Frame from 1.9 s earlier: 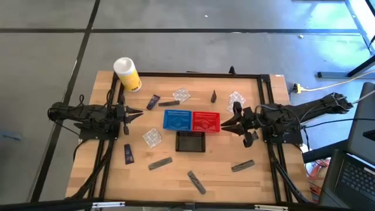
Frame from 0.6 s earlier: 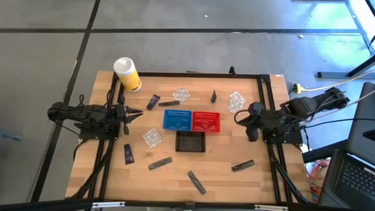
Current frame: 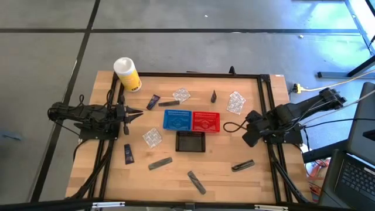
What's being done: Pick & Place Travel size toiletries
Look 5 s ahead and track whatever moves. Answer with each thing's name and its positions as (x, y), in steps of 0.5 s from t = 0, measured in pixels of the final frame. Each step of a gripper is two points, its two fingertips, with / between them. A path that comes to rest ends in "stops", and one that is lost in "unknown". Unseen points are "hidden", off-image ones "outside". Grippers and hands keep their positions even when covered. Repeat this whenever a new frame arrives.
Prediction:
dark toiletry tube: hidden hidden hidden hidden hidden hidden hidden hidden hidden (219, 119) (211, 116)
robot's right gripper: (251, 134)/(252, 134) (255, 134)/(258, 131) (256, 136)/(261, 132) (253, 137)/(257, 134) (256, 137)/(260, 134) (256, 137)/(260, 135) (258, 138)/(258, 137) (255, 137)/(255, 137) (239, 127)/(239, 127) (224, 120)/(224, 120) (212, 114)/(212, 114)

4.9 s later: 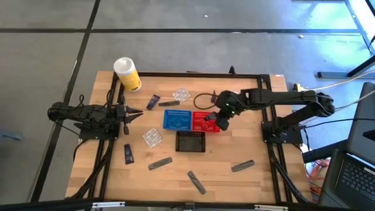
dark toiletry tube: (212, 116) (206, 115) (204, 118) (204, 122) (203, 123) stops
robot's right gripper: (215, 116)/(215, 116) (208, 114)/(208, 114) (204, 115)/(204, 115) (203, 116)/(203, 116) (203, 116)/(203, 115) (203, 117)/(204, 115) (204, 116)/(204, 115) (206, 107)/(207, 104) (213, 103)/(216, 99) (227, 104)/(231, 99) (227, 108)/(232, 104)

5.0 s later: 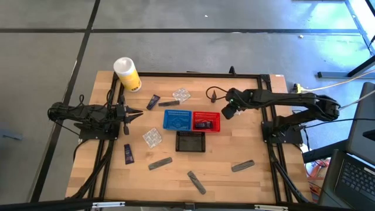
white printed sachet: (236, 105) (236, 105) (236, 105) hidden hidden hidden hidden hidden hidden (216, 129) (202, 140)
robot's right gripper: (227, 108)/(232, 104) (224, 110)/(230, 105) (225, 111)/(230, 106) (226, 112)/(230, 107) (228, 110)/(229, 109) (229, 110)/(229, 110) (226, 112)/(226, 112) (223, 116)/(223, 116) (219, 122)/(219, 122) (214, 131)/(214, 131) (204, 139)/(204, 139)

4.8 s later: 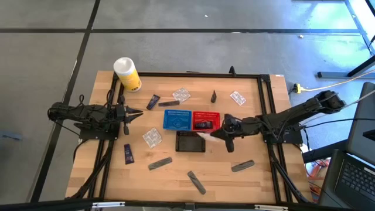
dark toiletry tube: (203, 125) (203, 125) (203, 125) (203, 125) (203, 125) (205, 122) (207, 118) stops
white printed sachet: (209, 137) (192, 145) (193, 143) (191, 144) stops
red plastic basket: (206, 122) (206, 122) (206, 122) (206, 122) (206, 122) (208, 118) (210, 114) stops
robot's right gripper: (210, 135)/(210, 135) (194, 142)/(194, 142) (195, 142)/(195, 142) (194, 144)/(194, 144) (192, 142)/(192, 142) (192, 142)/(192, 142) (191, 146)/(191, 146) (191, 148)/(190, 143) (188, 158)/(187, 154) (189, 163)/(189, 163) (193, 164)/(193, 164)

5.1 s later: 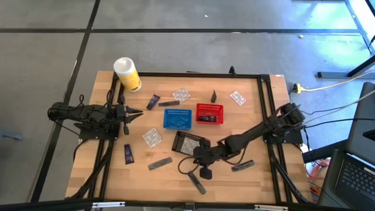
robot's right gripper: (194, 162)/(194, 162) (196, 158)/(196, 158) (179, 154)/(179, 154) (167, 155)/(167, 155) (171, 148)/(171, 148) (172, 148)/(172, 148) (189, 132)/(189, 132) (212, 113)/(212, 113) (205, 112)/(205, 112) (202, 116)/(202, 116) (200, 119)/(200, 119)

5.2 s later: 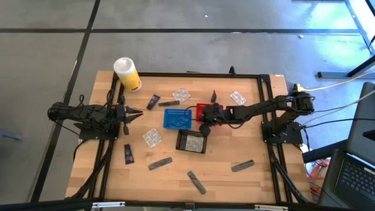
robot's right gripper: (200, 120)/(200, 120) (193, 126)/(193, 126) (196, 123)/(196, 123) (193, 126)/(193, 126) (207, 133)/(207, 133) (203, 156)/(203, 156) (201, 153)/(201, 153) (213, 145)/(213, 145) (226, 127)/(226, 127) (219, 125)/(219, 125) (223, 129)/(223, 129)

